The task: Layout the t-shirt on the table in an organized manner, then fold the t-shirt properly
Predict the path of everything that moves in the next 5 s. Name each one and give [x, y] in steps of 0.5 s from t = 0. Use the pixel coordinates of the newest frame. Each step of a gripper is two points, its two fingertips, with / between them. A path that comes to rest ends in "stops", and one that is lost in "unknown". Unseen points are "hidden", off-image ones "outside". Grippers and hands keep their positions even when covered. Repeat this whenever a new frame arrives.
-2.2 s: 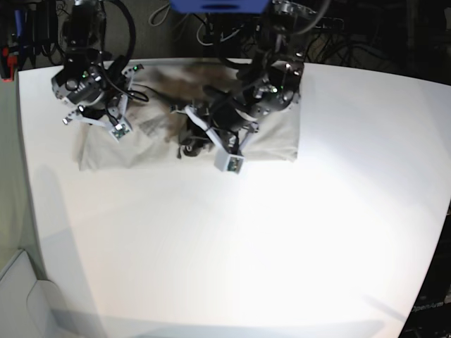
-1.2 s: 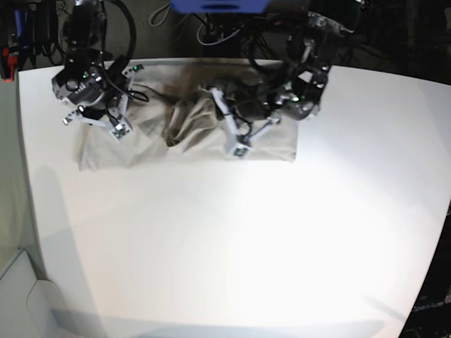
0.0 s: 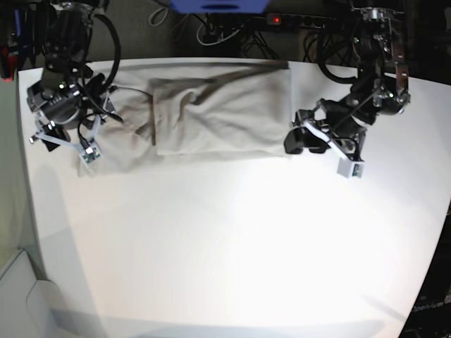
light grey t-shirt: [187, 116] [187, 116] [187, 116] [187, 118] [187, 120] [187, 122] [190, 124] [208, 127] [228, 129] [240, 129] [247, 130]
robot's left gripper: [309, 149]/[288, 148] [316, 135]/[281, 136] [310, 136]/[275, 139] [286, 135]/[275, 135] [285, 141]/[275, 141] [286, 143]/[276, 143] [289, 144]/[278, 144] [291, 144]/[281, 144] [292, 147]/[281, 147] [293, 147]/[282, 147] [315, 167]/[304, 168]
robot's right gripper: [99, 121]/[71, 136] [101, 133]/[73, 148] [96, 126]/[69, 136] [106, 125]/[79, 134] [111, 128]/[85, 136] [115, 131]/[108, 134] [103, 146]/[100, 147] [154, 147]/[151, 150] [237, 145]/[235, 148] [262, 136]/[260, 139] [268, 138]/[266, 141]

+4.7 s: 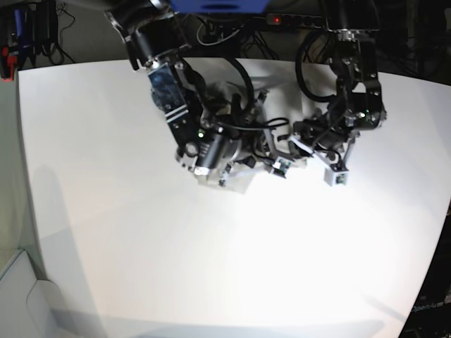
light grey t-shirt: [243, 130] [249, 130] [259, 129] [272, 127] [282, 125] [278, 124] [271, 122] stops
robot's left gripper: [302, 153]/[291, 153] [339, 153]/[328, 155] [331, 136]/[324, 138] [329, 136]/[322, 138] [331, 135]/[324, 137] [349, 135]/[342, 137] [382, 123]/[374, 124] [444, 117]/[438, 119] [442, 124]/[436, 127] [445, 124]/[438, 127] [450, 127]/[444, 130]
robot's right gripper: [267, 138]/[266, 141] [268, 139]/[266, 142] [284, 139]/[282, 142] [309, 139]/[308, 142] [344, 123]/[342, 129] [336, 125]/[327, 149] [330, 120]/[322, 145] [240, 173]/[232, 181] [242, 151]/[238, 155] [227, 150]/[223, 154] [269, 104]/[266, 109]

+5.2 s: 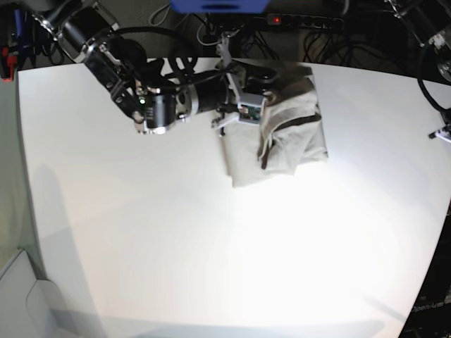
robot's left gripper: outside/[448, 132] outside/[449, 135] outside outside outside outside outside outside outside outside/[446, 115] [399, 116]/[392, 118]
robot's right gripper: [272, 76]/[271, 83] [238, 144]/[236, 149] [269, 129]/[266, 134] [300, 99]/[298, 104] [285, 126]/[283, 132] [265, 147]/[263, 152] [306, 138]/[304, 143] [299, 153]/[297, 159] [283, 145]/[280, 150] [325, 139]/[322, 143] [257, 204]/[254, 208]

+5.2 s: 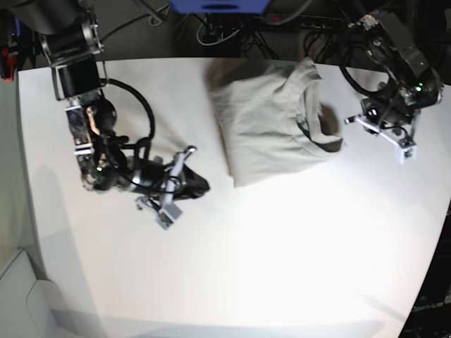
light grey t-shirt: [271, 120] [248, 124] [218, 128] stops
robot's left gripper: [374, 125]/[366, 127] [324, 135]/[316, 136] [254, 191]/[247, 192] [325, 185]/[318, 186] [305, 135]/[298, 137] [284, 178]/[277, 180] [302, 192]/[296, 194] [303, 160]/[296, 162] [255, 180]/[249, 182] [299, 151]/[292, 153] [279, 129]/[272, 130]
robot's right gripper: [210, 191]/[206, 194] [123, 177]/[119, 180] [131, 126]/[127, 129] [122, 138]/[117, 140] [143, 144]/[139, 147] [162, 120]/[158, 123] [137, 128]/[133, 131] [163, 118]/[159, 121] [183, 88]/[179, 91] [136, 120]/[132, 122] [159, 135]/[154, 138]

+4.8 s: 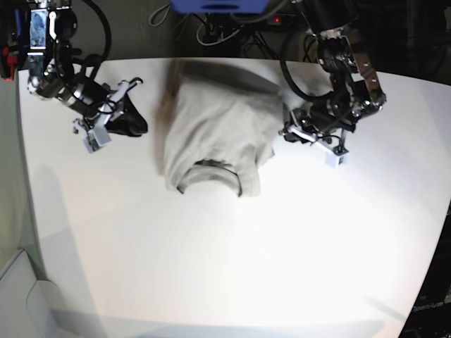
robot's left gripper: [292, 134]/[286, 136] [272, 117]/[266, 119] [275, 104]/[268, 105] [276, 105]/[269, 105] [282, 106]/[274, 106] [305, 102]/[298, 103] [322, 81]/[315, 82] [324, 44]/[317, 44] [295, 20]/[292, 19] [279, 5]/[276, 4] [269, 17]/[266, 17]
robot's right gripper: [147, 132]/[142, 135] [190, 138]/[185, 141] [247, 125]/[243, 129] [238, 117]/[234, 119] [235, 120]/[231, 123] [249, 94]/[245, 97] [246, 95]/[242, 100] [225, 52]/[221, 57] [199, 23]/[199, 23] [181, 6]/[180, 7] [180, 4]/[180, 4]

